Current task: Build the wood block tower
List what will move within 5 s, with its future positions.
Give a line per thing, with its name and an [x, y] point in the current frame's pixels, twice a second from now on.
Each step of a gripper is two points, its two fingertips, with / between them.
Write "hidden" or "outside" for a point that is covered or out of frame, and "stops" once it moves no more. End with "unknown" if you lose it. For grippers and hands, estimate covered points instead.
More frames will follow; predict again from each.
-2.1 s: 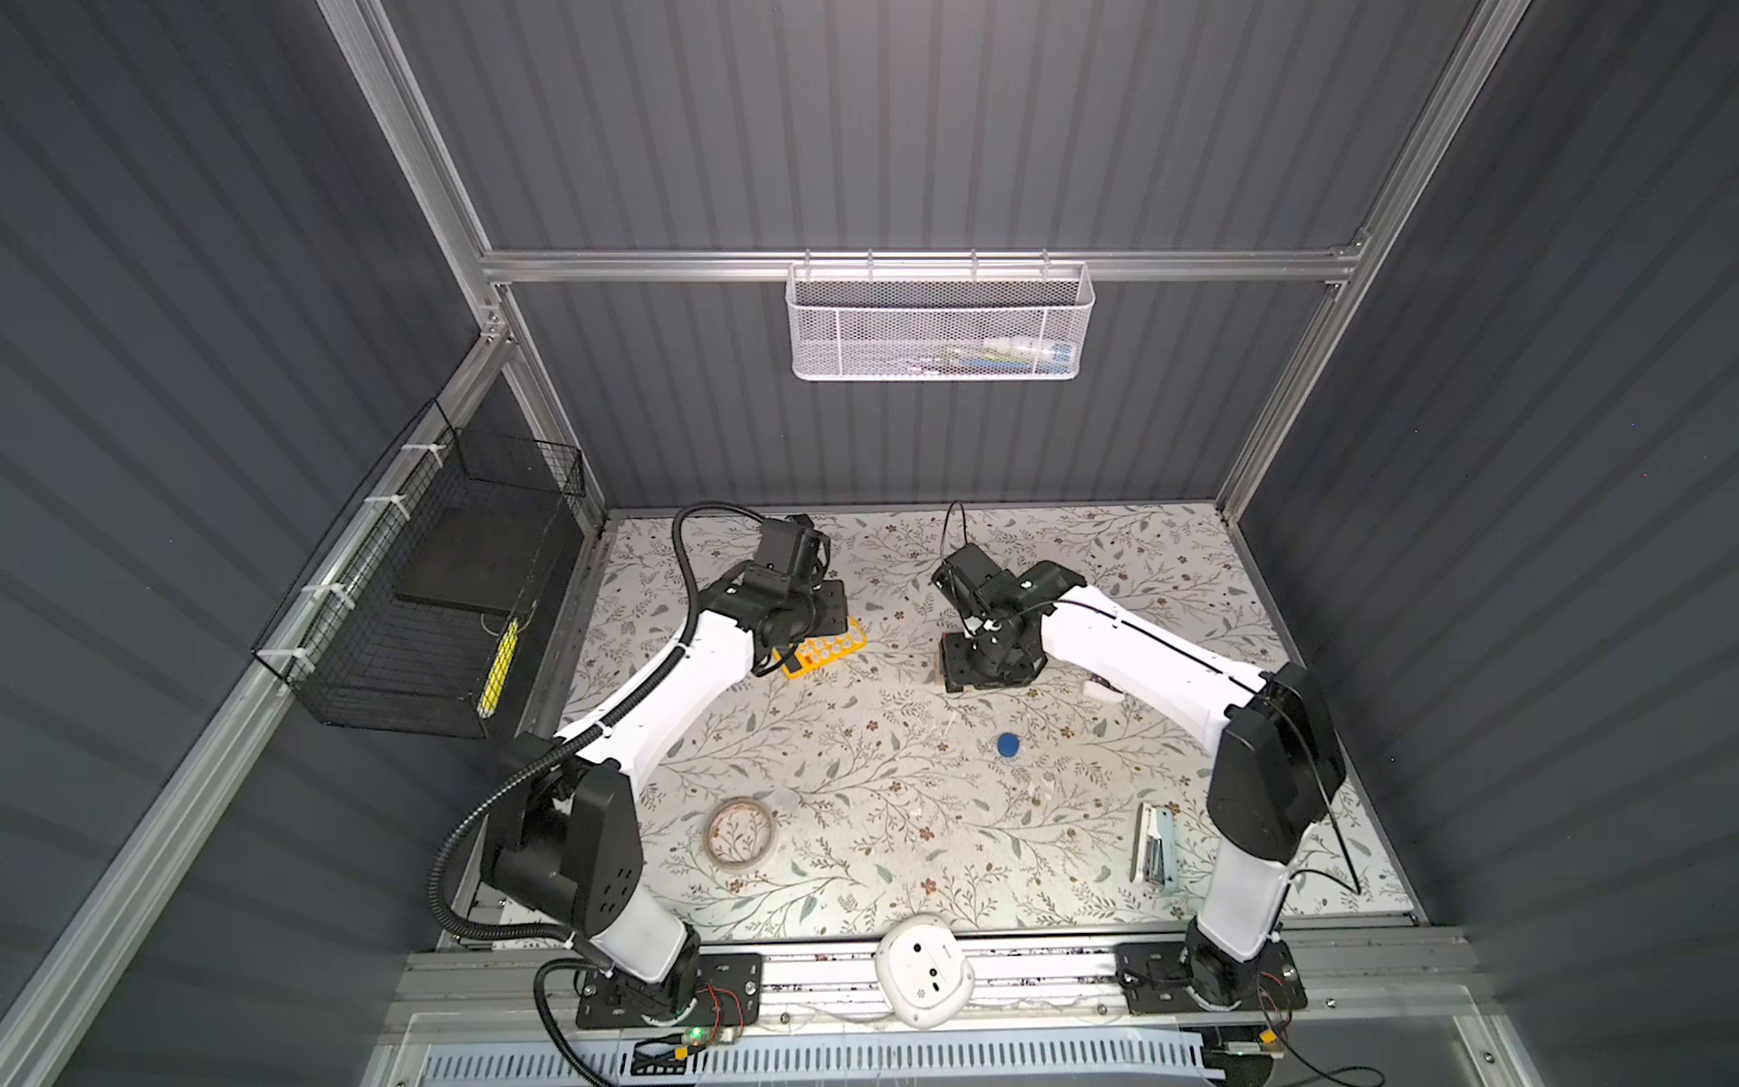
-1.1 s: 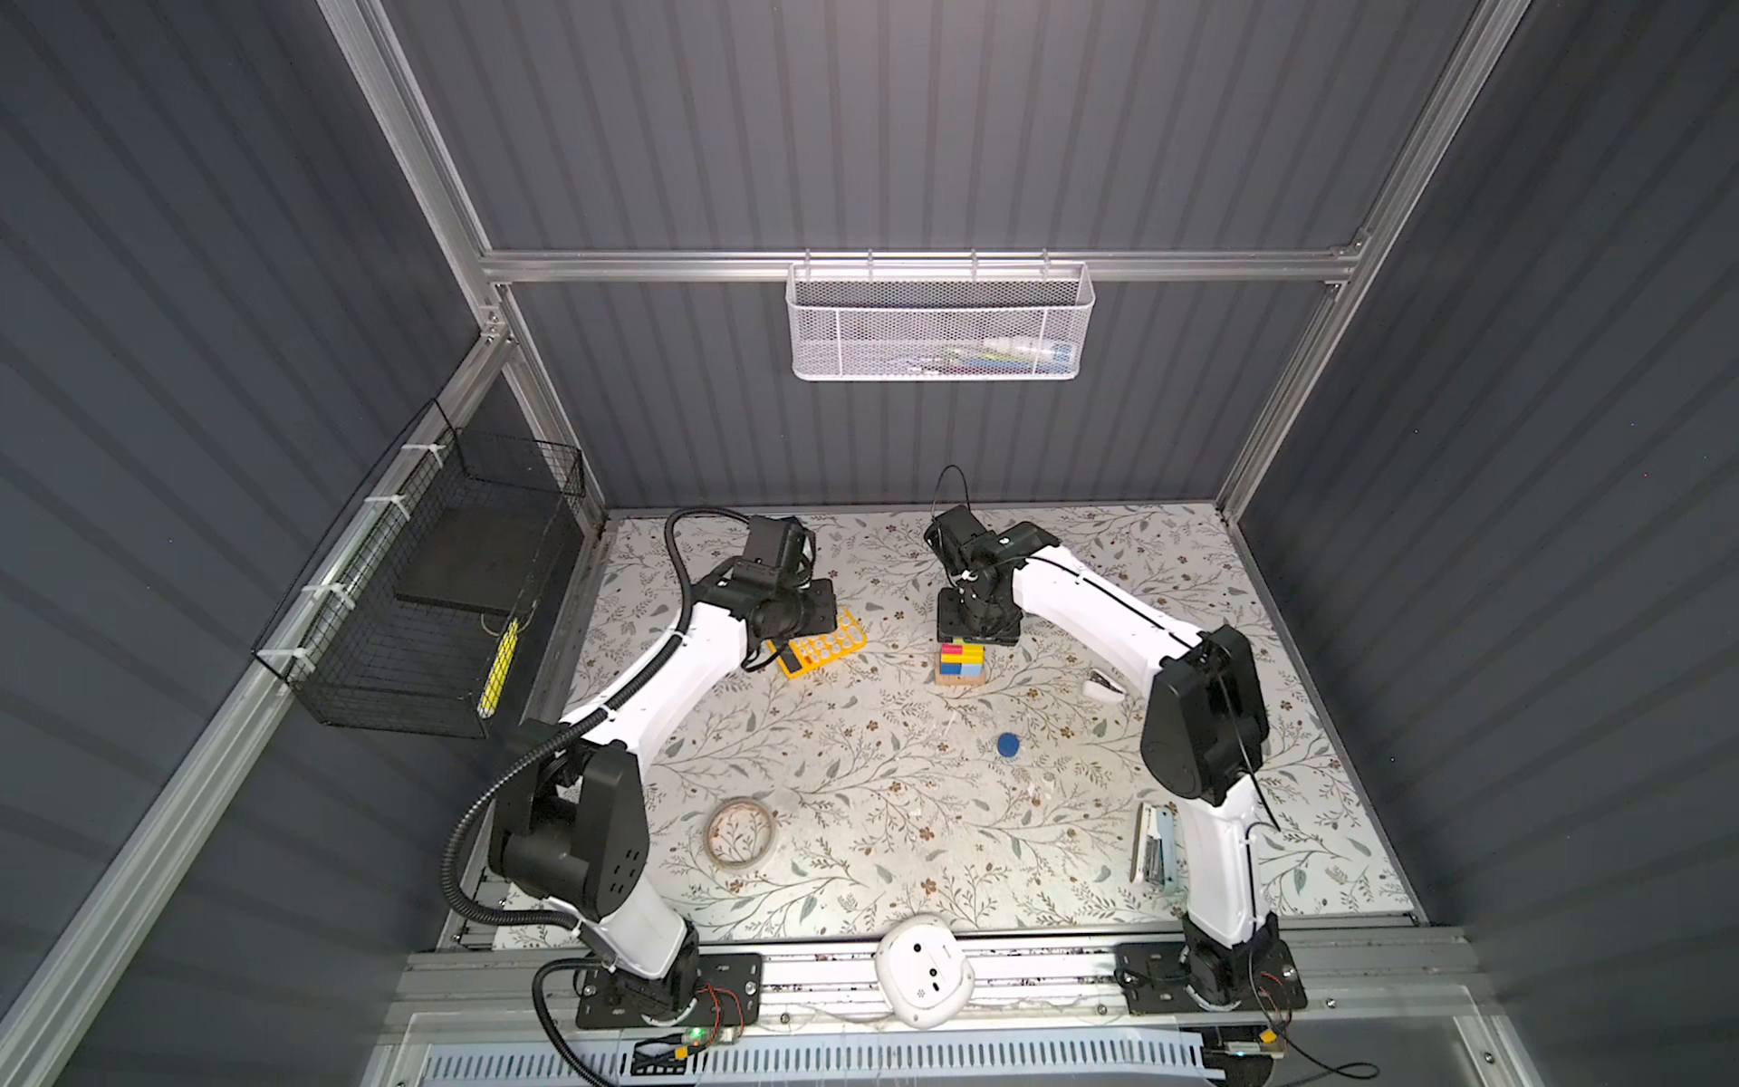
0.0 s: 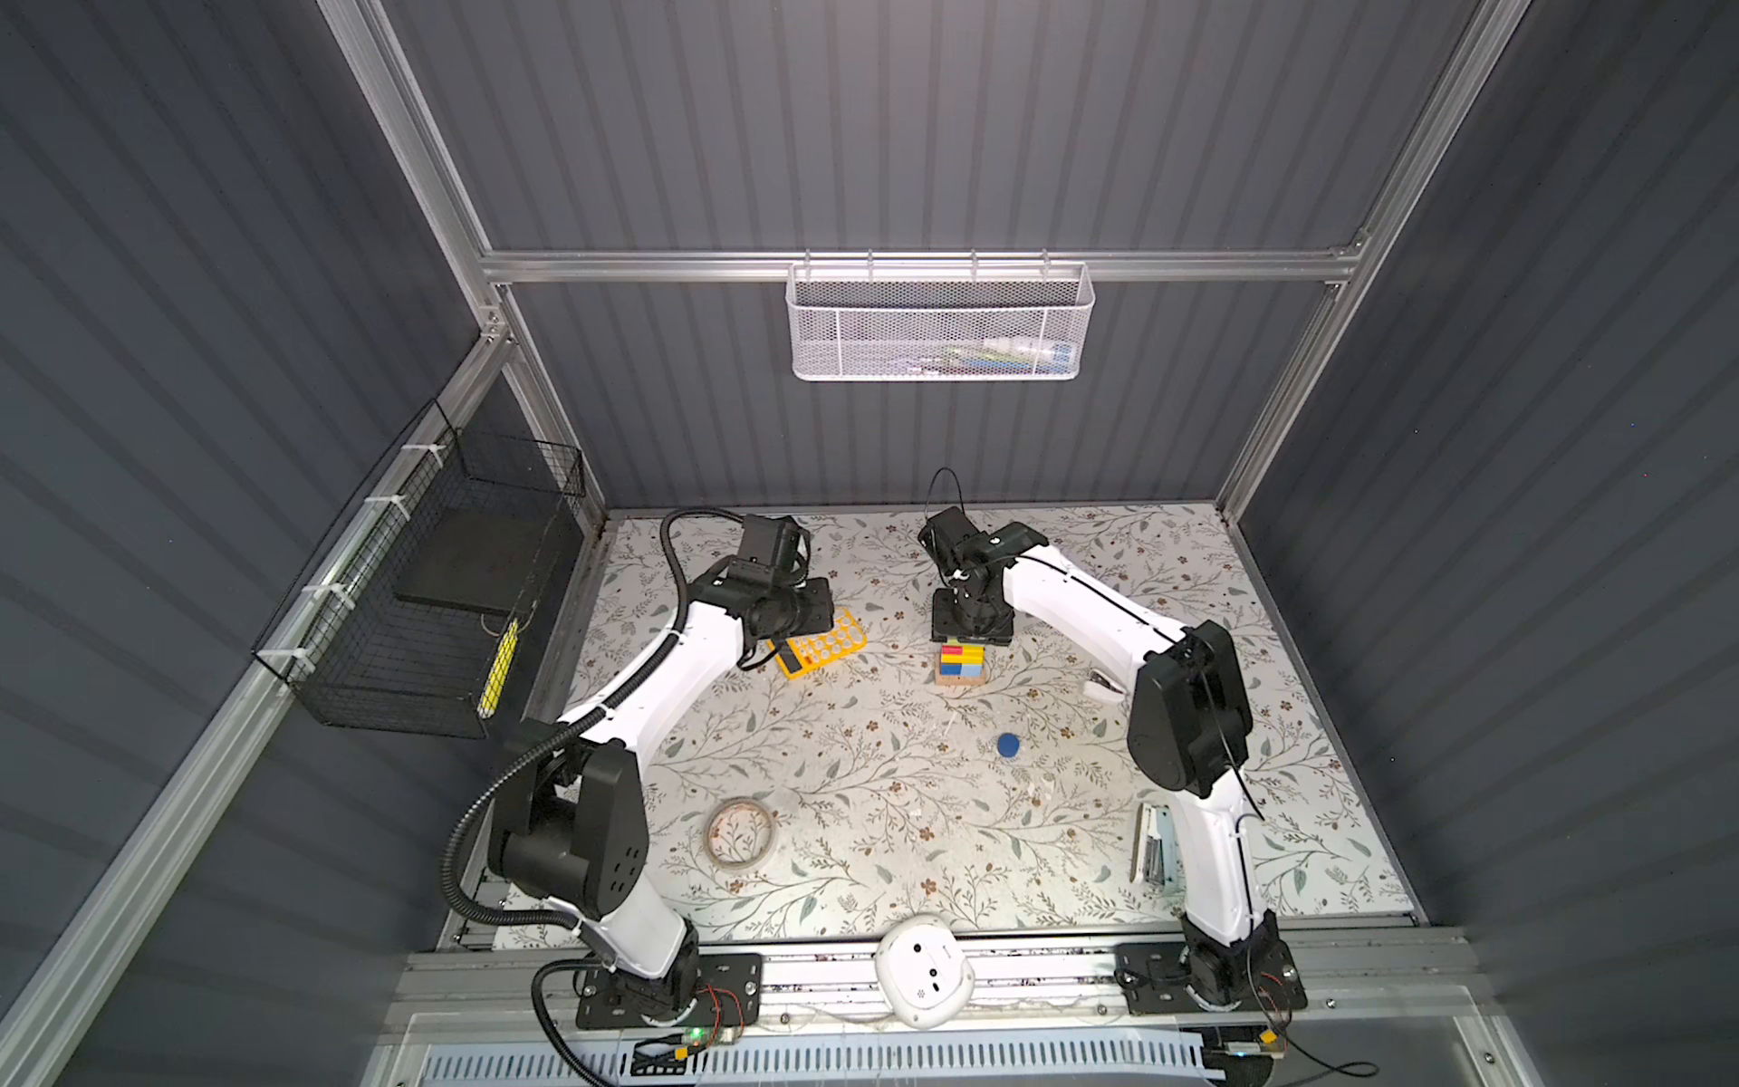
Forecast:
robot's left gripper: [809, 612]/[831, 608] [808, 611]/[830, 608] [807, 611]/[829, 607] [807, 611]/[829, 607] [807, 611]/[829, 607] [812, 611]/[833, 607] [818, 612]/[837, 607] [851, 610]/[870, 607] [900, 617]/[920, 618] [974, 699]/[994, 708] [997, 733]/[1016, 744]
robot's right gripper: [942, 636]/[982, 638] [941, 637]/[980, 639] [939, 637]/[982, 640] [938, 638]/[985, 641] [930, 635]/[994, 639] [955, 562]/[1025, 572] [1052, 521]/[1124, 552] [1112, 490]/[1174, 532] [1175, 537]/[1226, 593] [1160, 579]/[1191, 633] [1158, 579]/[1176, 634]

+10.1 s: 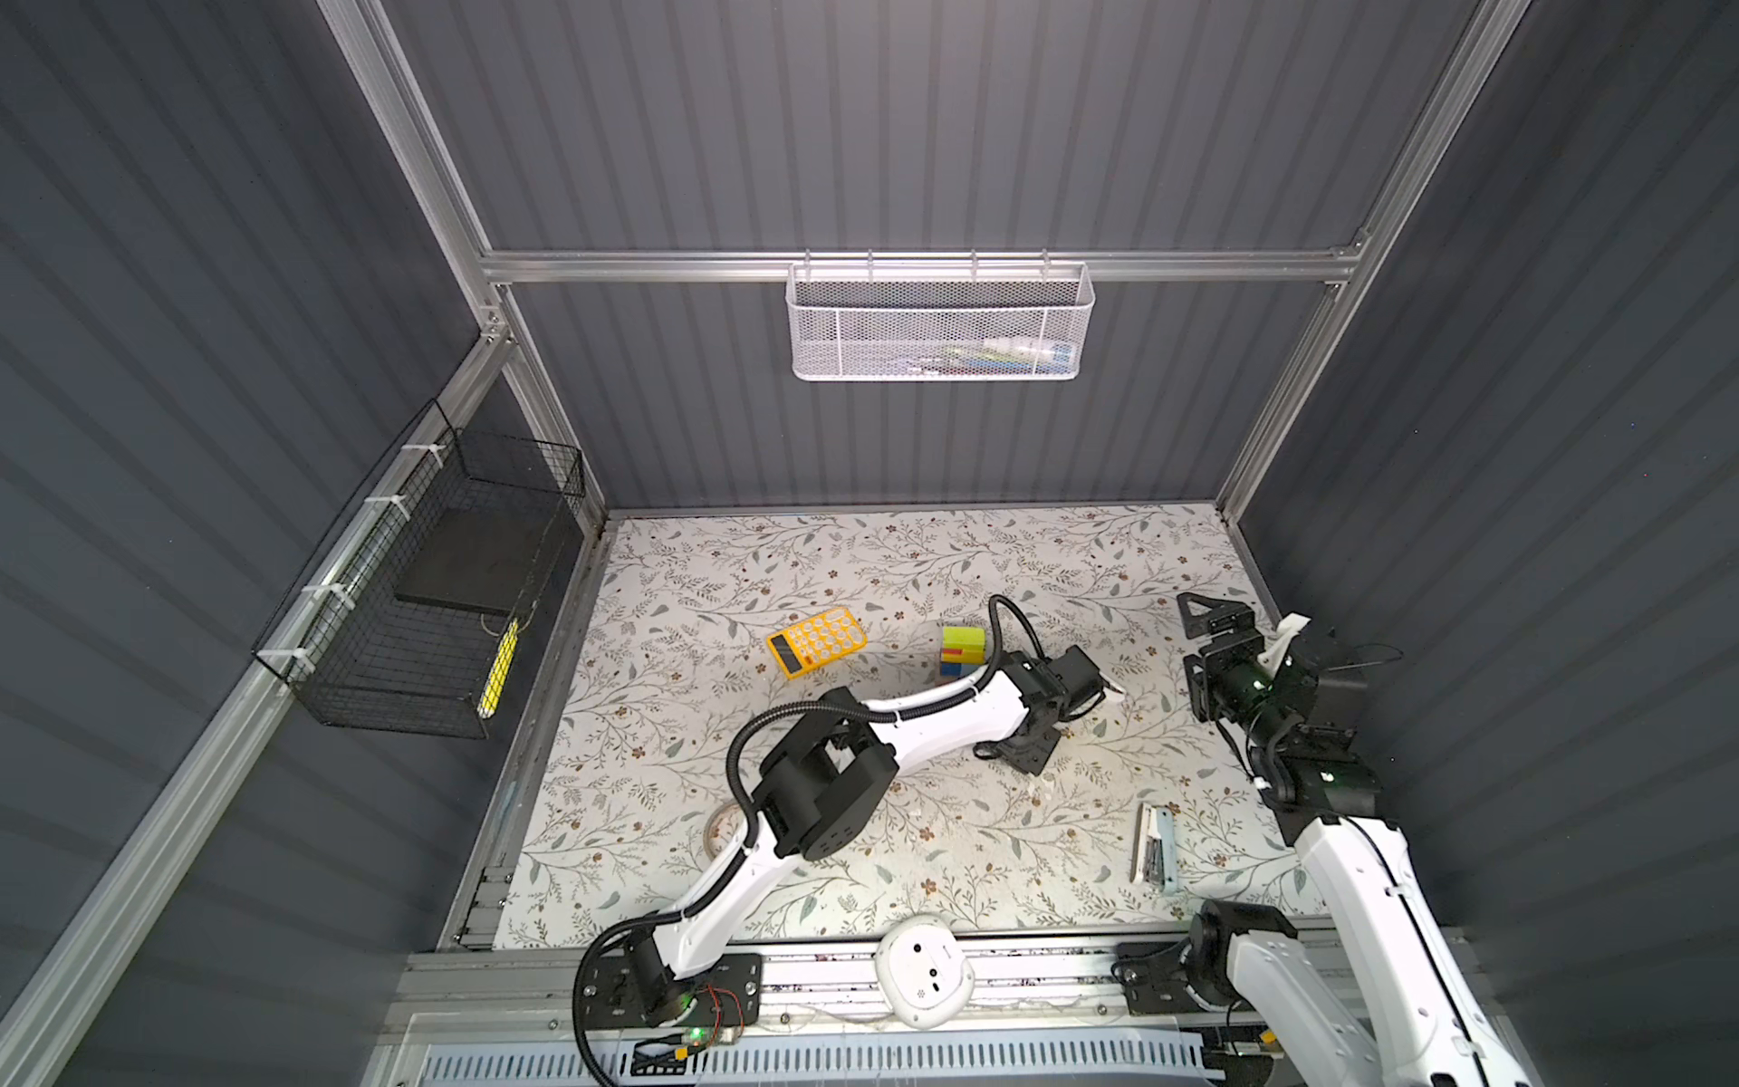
robot's left gripper: [1000, 745]/[1019, 757] [1002, 745]/[1019, 756] [1005, 740]/[1022, 751] [1018, 703]/[1036, 714] [967, 642]/[986, 651] [958, 628]/[977, 636] stops

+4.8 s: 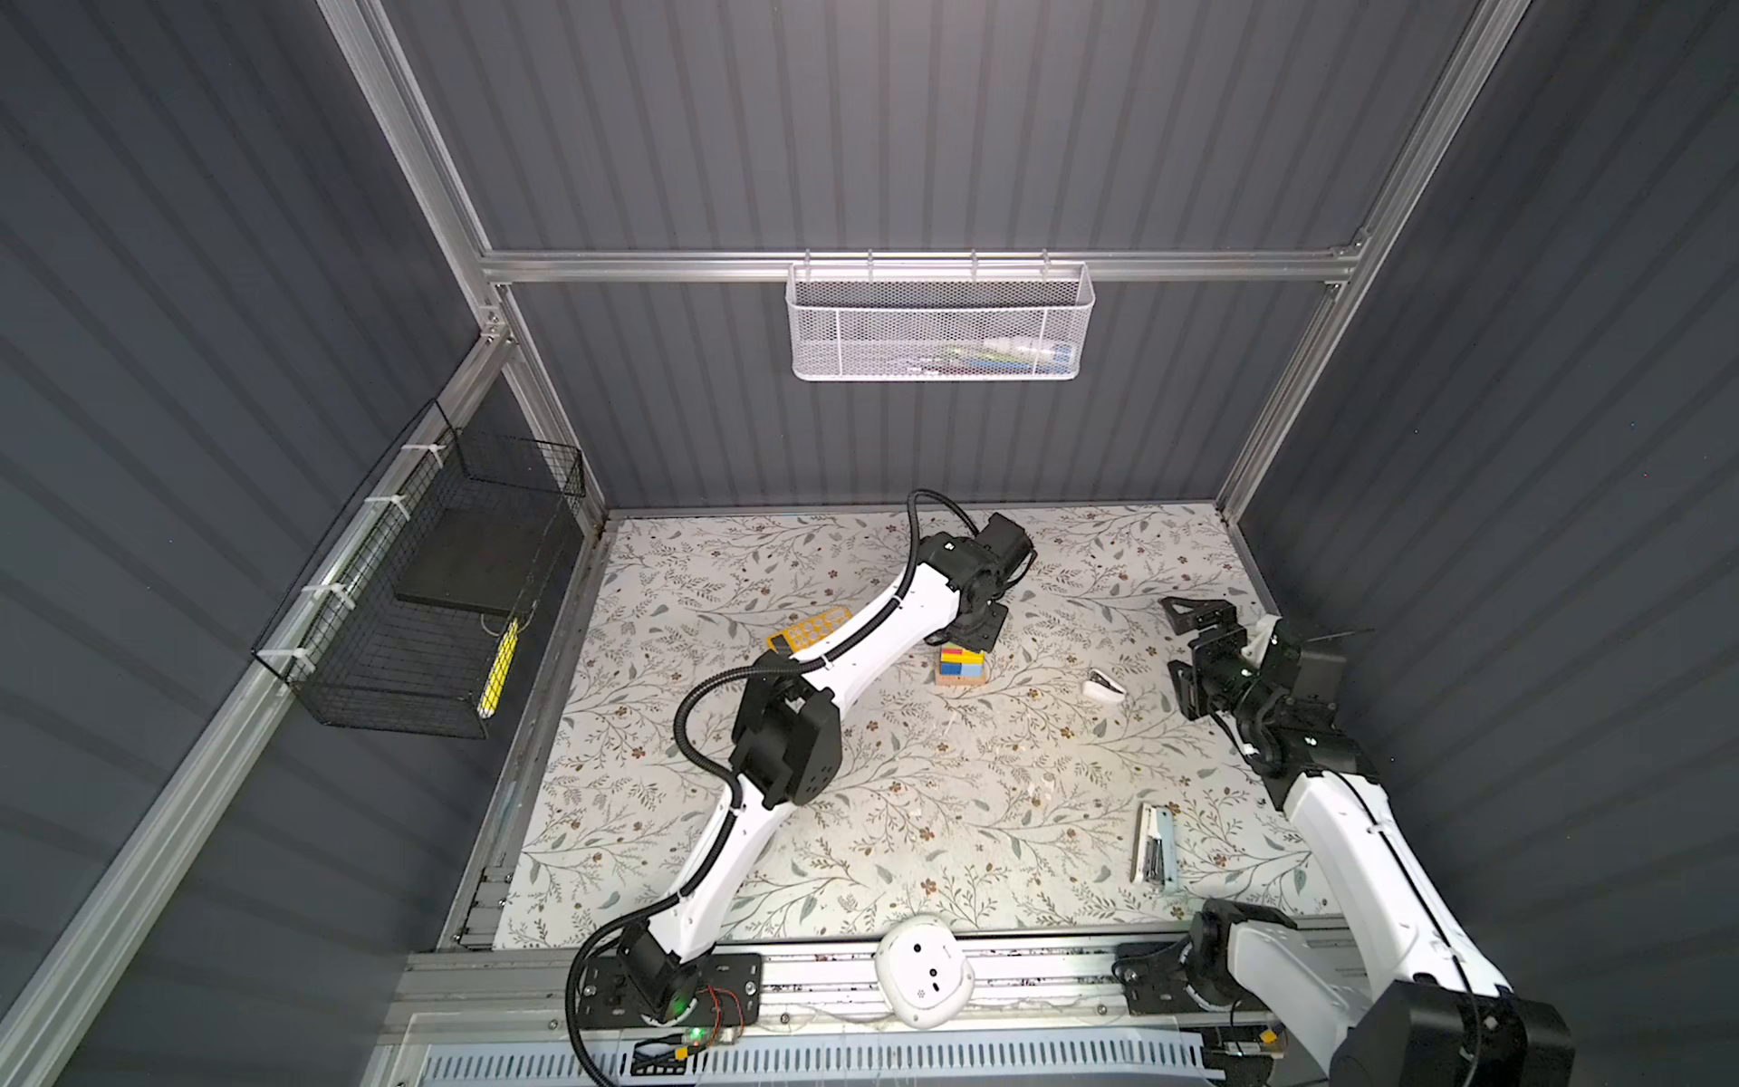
robot's left gripper: [954, 630]/[972, 637] [953, 629]/[973, 637] [953, 629]/[974, 638] [953, 629]/[972, 636] [951, 627]/[975, 636] [944, 623]/[980, 638] [934, 604]/[985, 624] [915, 569]/[984, 590] [850, 572]/[926, 590] [705, 620]/[783, 616] [661, 687]/[729, 674]
robot's right gripper: [1166, 601]/[1171, 661] [1165, 602]/[1169, 662] [1165, 601]/[1169, 662] [1164, 602]/[1168, 662] [1163, 601]/[1167, 662] [1163, 601]/[1166, 661] [1163, 601]/[1166, 661] [1172, 596]/[1174, 655] [1184, 591]/[1195, 650] [1201, 602]/[1250, 651] [1184, 633]/[1245, 664]

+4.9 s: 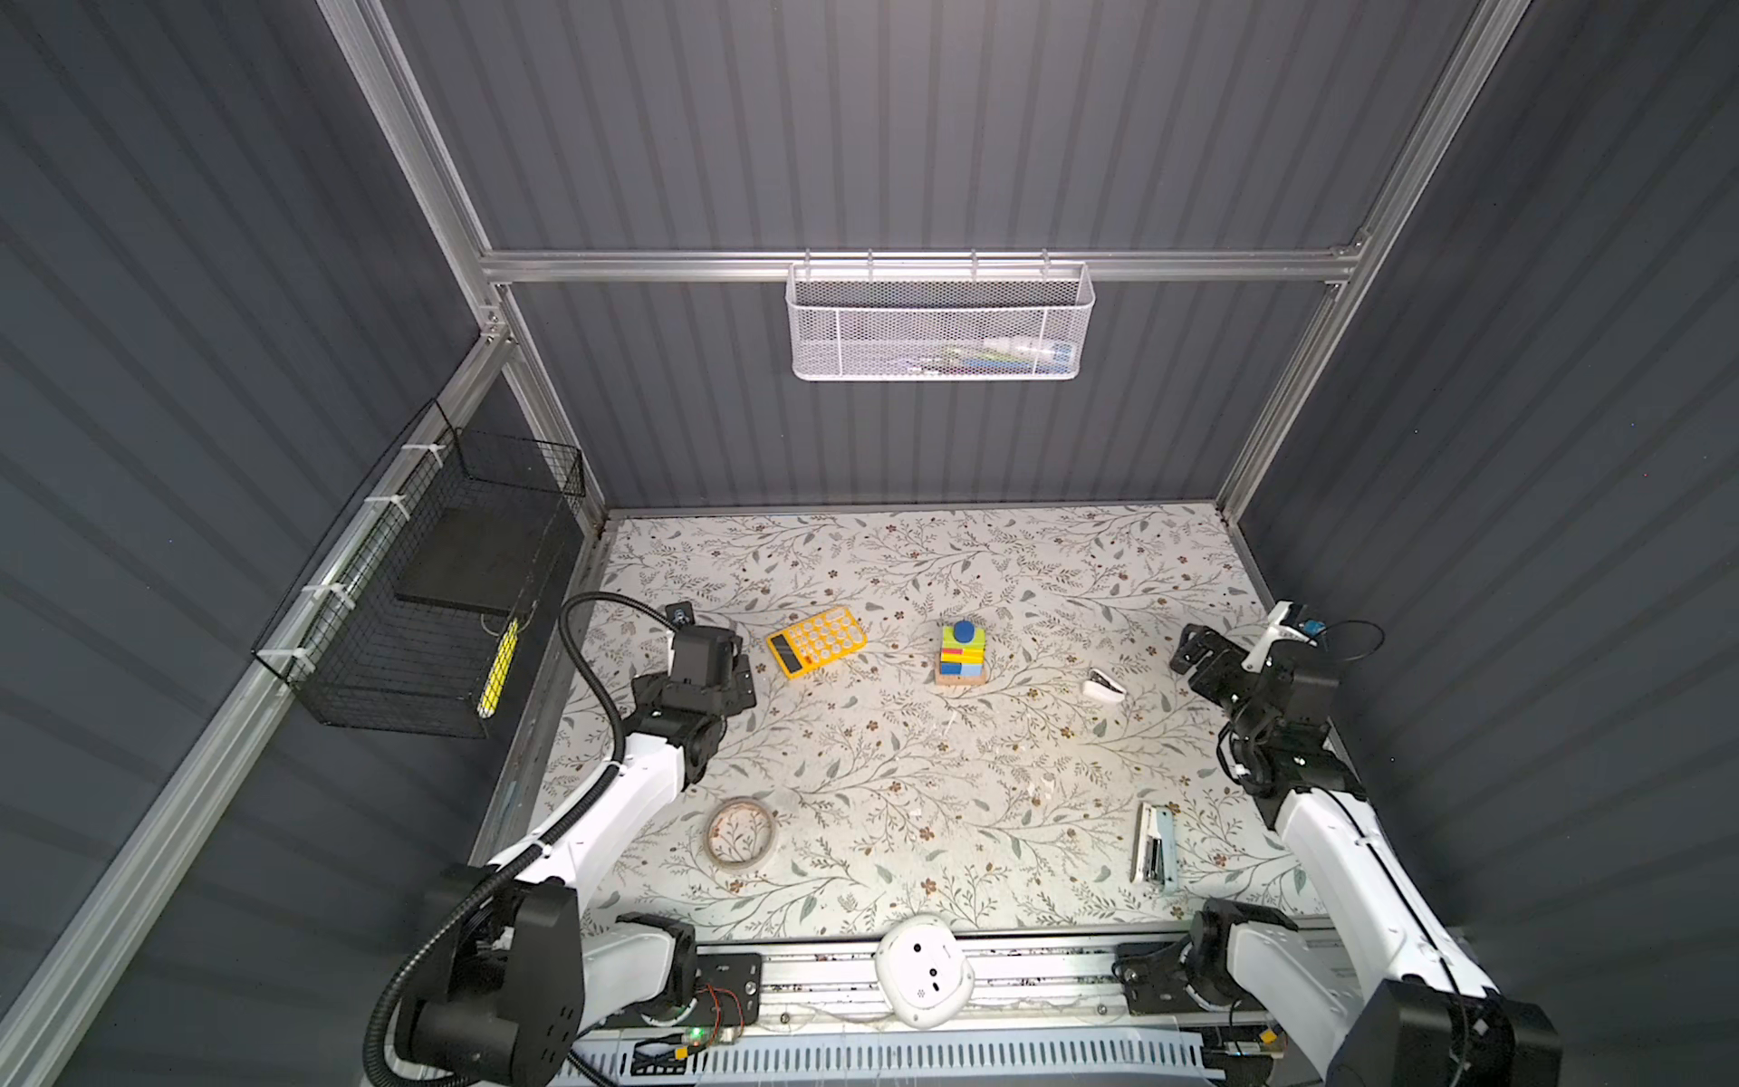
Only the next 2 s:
robot's right gripper: [1188, 629]/[1248, 664] [1150, 641]/[1214, 658] [1129, 657]/[1195, 663] [1129, 650]/[1195, 655] [1137, 636]/[1203, 645]

